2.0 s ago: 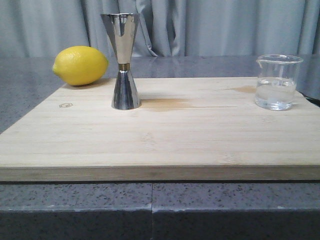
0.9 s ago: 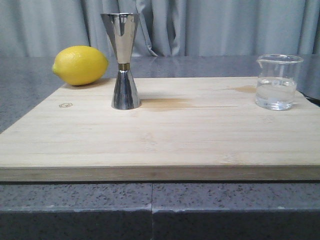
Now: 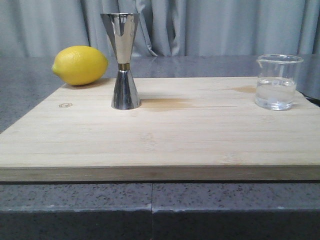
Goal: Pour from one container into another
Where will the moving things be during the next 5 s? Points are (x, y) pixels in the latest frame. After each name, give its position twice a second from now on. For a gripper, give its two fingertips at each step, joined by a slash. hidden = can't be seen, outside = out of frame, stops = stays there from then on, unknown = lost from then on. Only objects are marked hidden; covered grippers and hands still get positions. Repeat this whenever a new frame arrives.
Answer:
robot's left gripper: outside outside outside outside outside outside (21, 35)/(32, 34) (69, 44)/(70, 41) (108, 44)/(112, 45) (134, 58)/(141, 61) (138, 66)/(146, 69)

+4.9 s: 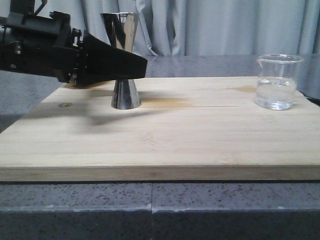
steel double-cone jigger: (123, 61) (123, 61) (124, 61) (125, 57) (143, 36) (148, 31) stops
robot's left gripper: (138, 66)/(146, 69) (139, 66)/(144, 68) (140, 67)/(143, 68) (141, 66)/(143, 67) (154, 37)/(157, 38) (165, 32)/(168, 34) stops
robot's right gripper: outside outside outside outside outside outside outside outside (305, 41)/outside (278, 71)/outside (258, 87)/(300, 81)

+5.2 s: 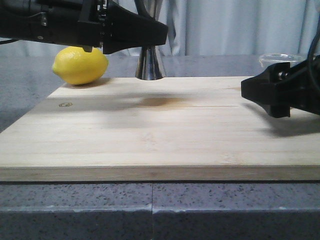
steel double-cone jigger: (150, 31) (150, 31) (150, 31) (150, 31) (152, 32) (159, 35) (165, 38) stops
small glass beaker: (278, 82) (278, 82) (268, 59) (257, 35) (250, 22) hidden hidden hidden hidden hidden hidden
robot's left gripper: (166, 32)/(168, 34) (166, 32)/(168, 34) (166, 32)/(168, 34) (166, 32)/(168, 34) (166, 32)/(168, 34) (170, 33)/(172, 34) (183, 41)/(187, 42) stops
robot's right gripper: (253, 90)/(290, 84) (257, 88)/(283, 84) (257, 85)/(281, 81) (240, 63)/(263, 59) outside outside outside outside outside outside outside

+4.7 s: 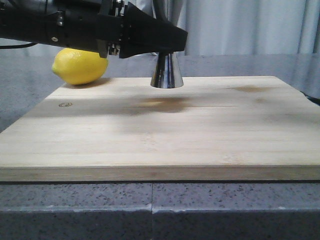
small glass beaker: hidden hidden hidden hidden hidden hidden hidden hidden (263, 2) (283, 26) (274, 54)
robot's right gripper: outside outside outside outside outside outside outside outside outside (276, 33)/(297, 29) (254, 71)/(272, 67)

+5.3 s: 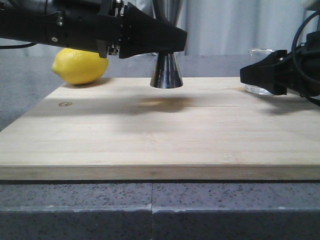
steel double-cone jigger: (167, 37) (167, 37) (167, 39) (158, 43) (144, 51) (141, 58) stops
robot's left gripper: (184, 40)/(187, 40) (184, 40)/(187, 40) (184, 40)/(187, 40) (178, 43)/(181, 45) (157, 63)/(160, 65) (158, 63)/(160, 65) (155, 61)/(163, 67) (140, 50)/(148, 55) (79, 23)/(86, 34) outside outside
robot's right gripper: (249, 78)/(267, 76) (245, 83)/(271, 79) (261, 17)/(294, 8) outside outside outside outside outside outside outside outside

